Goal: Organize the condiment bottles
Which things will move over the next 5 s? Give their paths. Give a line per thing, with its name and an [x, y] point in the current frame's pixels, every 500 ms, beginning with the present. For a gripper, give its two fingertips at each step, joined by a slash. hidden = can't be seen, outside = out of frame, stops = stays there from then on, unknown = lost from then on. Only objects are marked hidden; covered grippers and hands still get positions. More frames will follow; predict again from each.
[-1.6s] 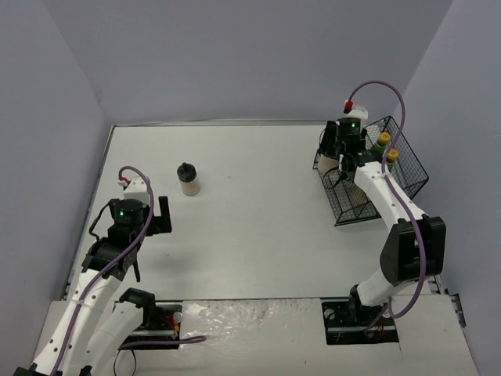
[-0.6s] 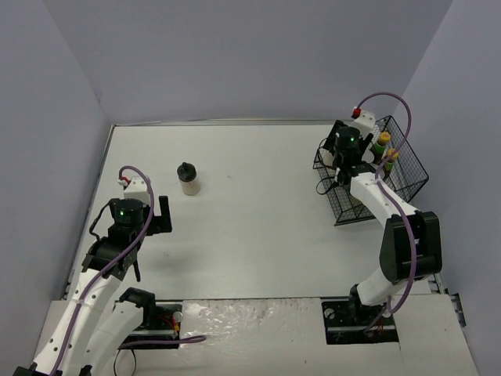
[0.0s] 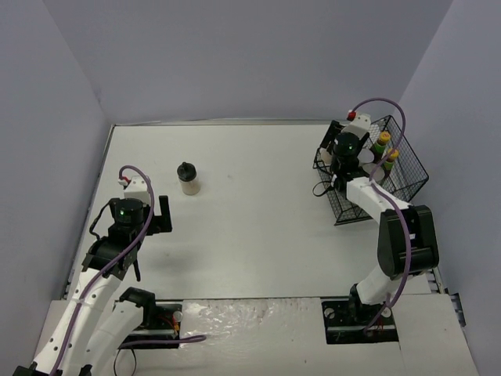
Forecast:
black-capped shaker bottle: [330, 152] [332, 153] [335, 158] [337, 164] stops
black-capped shaker bottle: [189, 179] [189, 179] [189, 179] [189, 179] [189, 179] [189, 179] [189, 179] [189, 179] [189, 179] [221, 191] [265, 208]
robot's left gripper: [136, 217]/[166, 215] [137, 217]/[166, 216] [137, 217]/[167, 215] [137, 217]/[167, 215] [137, 217]/[167, 215] [137, 217]/[167, 215] [146, 216]/[175, 214] [172, 174]/[198, 172] [178, 170]/[202, 168] [190, 170]/[204, 169] [259, 191]/[271, 197]
robot's right gripper: [330, 133]/[346, 138] [323, 140]/[339, 138] [324, 140]/[340, 137] [325, 144]/[341, 141] [323, 152]/[339, 149] [321, 153]/[344, 149] [327, 143]/[356, 139] [332, 143]/[363, 139] [334, 157]/[365, 153] [334, 160]/[364, 156] [329, 162]/[358, 158]

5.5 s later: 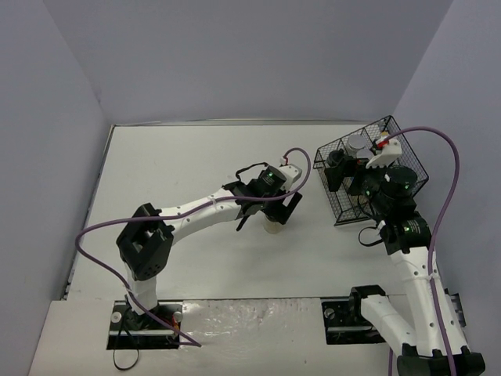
black-capped shaker bottle: [274, 218] [274, 218] [274, 218] [274, 218] [275, 217] [287, 192] [316, 175] [344, 174] [345, 186] [345, 191] [345, 192]
robot's left gripper: [270, 201]/[289, 214] [248, 177]/[274, 188] [155, 196]/[183, 194] [144, 214]/[173, 213] [143, 210]/[172, 209] stops
robot's right gripper: [325, 169]/[352, 167] [312, 178]/[339, 171] [270, 210]/[293, 196] [261, 216]/[283, 203] [264, 215]/[281, 206] [270, 206]/[284, 200] [318, 161]/[335, 166] [343, 163]/[357, 171] [341, 174]/[355, 183] [336, 177]/[354, 188] [334, 166]/[359, 182]

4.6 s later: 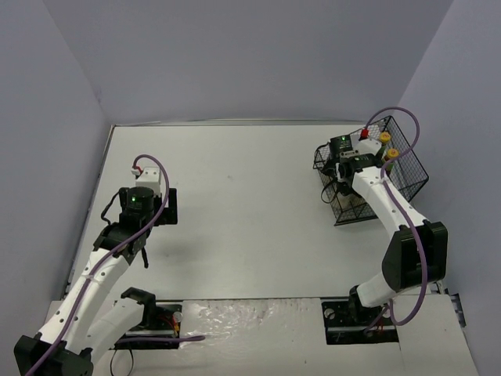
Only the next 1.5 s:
robot's left gripper: [142, 208]/[171, 208] [144, 208]/[174, 208] [143, 192]/[174, 190] [137, 197]/[168, 193]
robot's right gripper: [332, 175]/[354, 188] [344, 160]/[371, 176] [368, 186]/[399, 199] [377, 194]/[409, 205]

